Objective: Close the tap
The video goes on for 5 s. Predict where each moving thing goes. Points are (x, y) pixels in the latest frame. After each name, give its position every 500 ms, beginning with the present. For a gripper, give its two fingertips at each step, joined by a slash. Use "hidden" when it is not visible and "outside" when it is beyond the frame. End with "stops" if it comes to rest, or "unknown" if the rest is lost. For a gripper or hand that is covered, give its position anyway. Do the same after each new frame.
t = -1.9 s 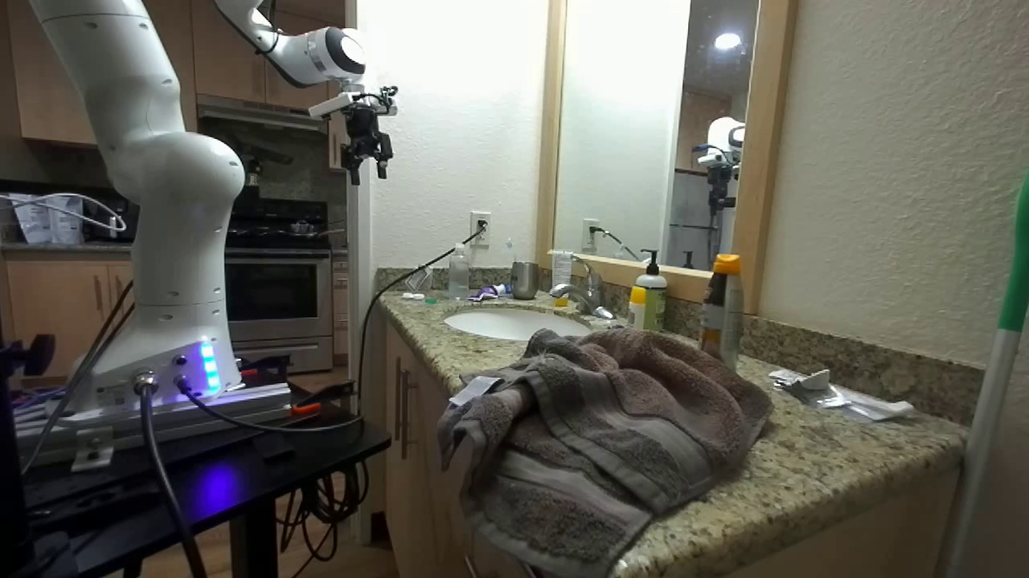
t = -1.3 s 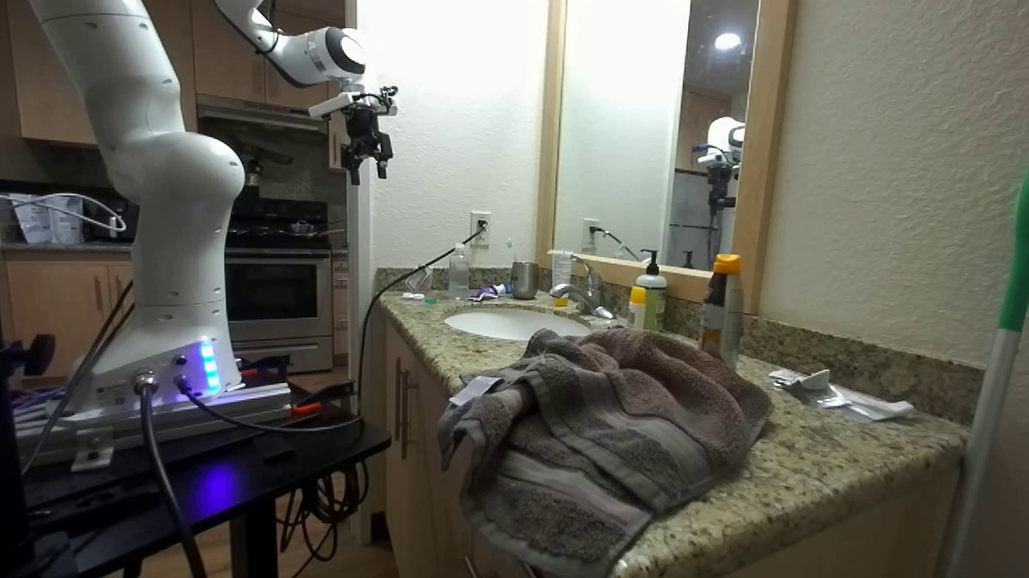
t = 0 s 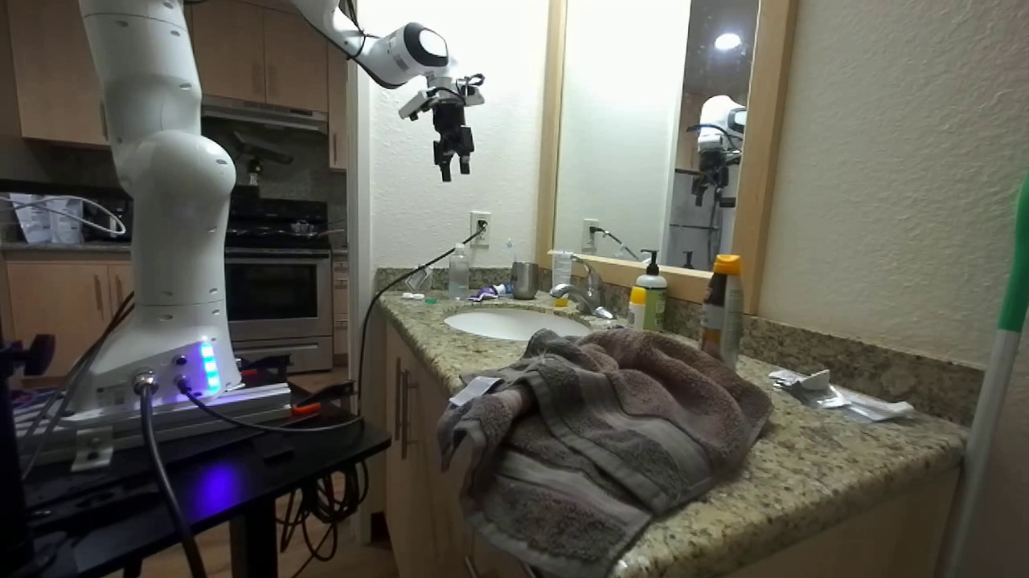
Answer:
gripper: (464, 174)/(447, 181) (510, 203)/(501, 209) (518, 214)/(513, 216) (529, 219)/(524, 221) (547, 232)/(544, 234) (562, 257)/(549, 257) (562, 264)/(547, 263) (563, 277)/(547, 275) (574, 264)/(560, 262) stops

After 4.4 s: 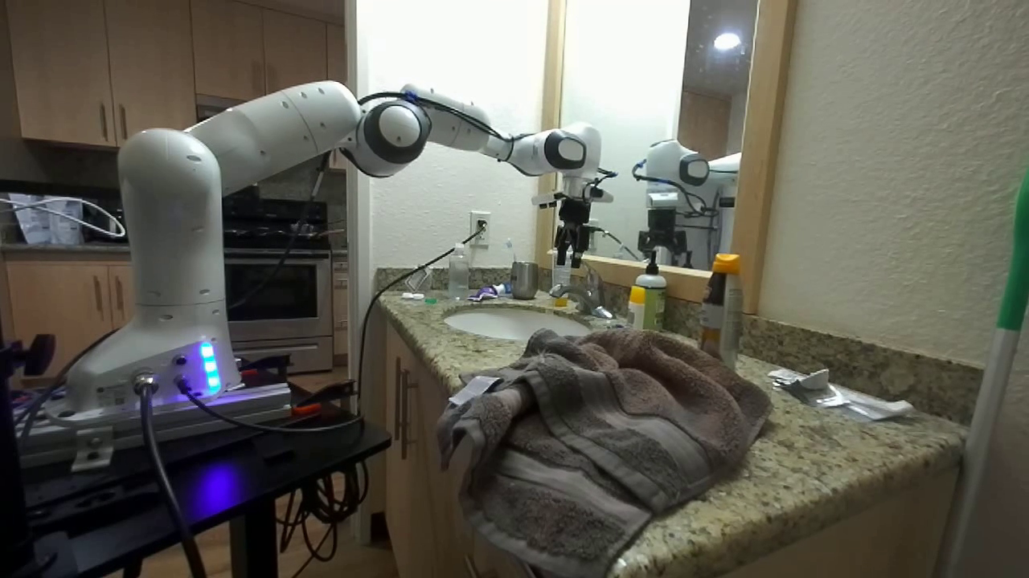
gripper: (574, 267)/(560, 265) (573, 266)/(559, 264) (572, 270)/(562, 267) (573, 269)/(565, 267) (563, 283)/(554, 280) (565, 288)/(555, 282) (551, 255)/(540, 251) (554, 255)/(542, 251) (556, 255)/(545, 253) (560, 261)/(553, 259) (594, 258)/(590, 257)

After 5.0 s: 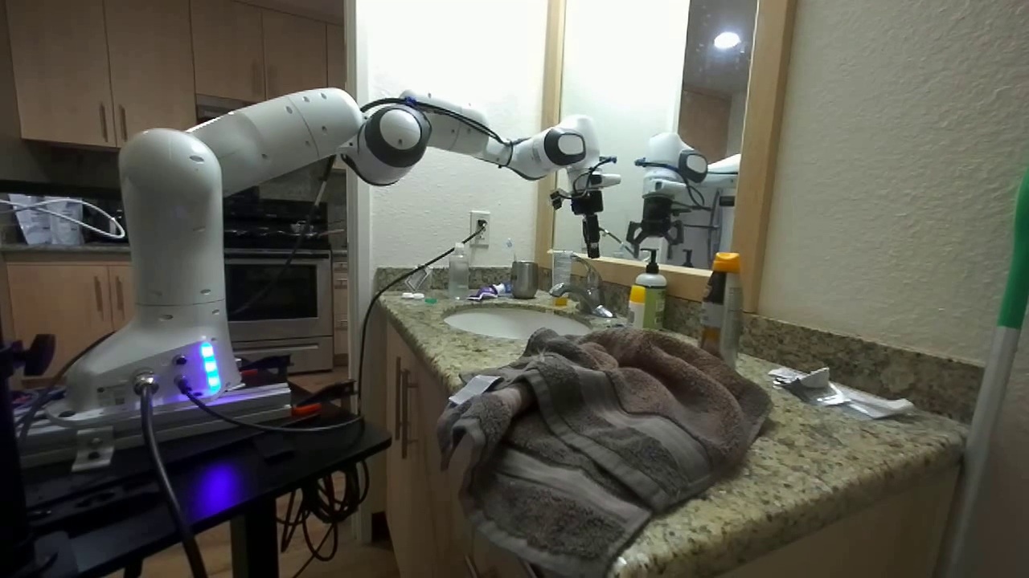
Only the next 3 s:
gripper: (594, 258)/(590, 257) (594, 260)/(591, 260) (574, 249)/(572, 252) (573, 249)/(572, 252) (567, 257)/(566, 260) stops

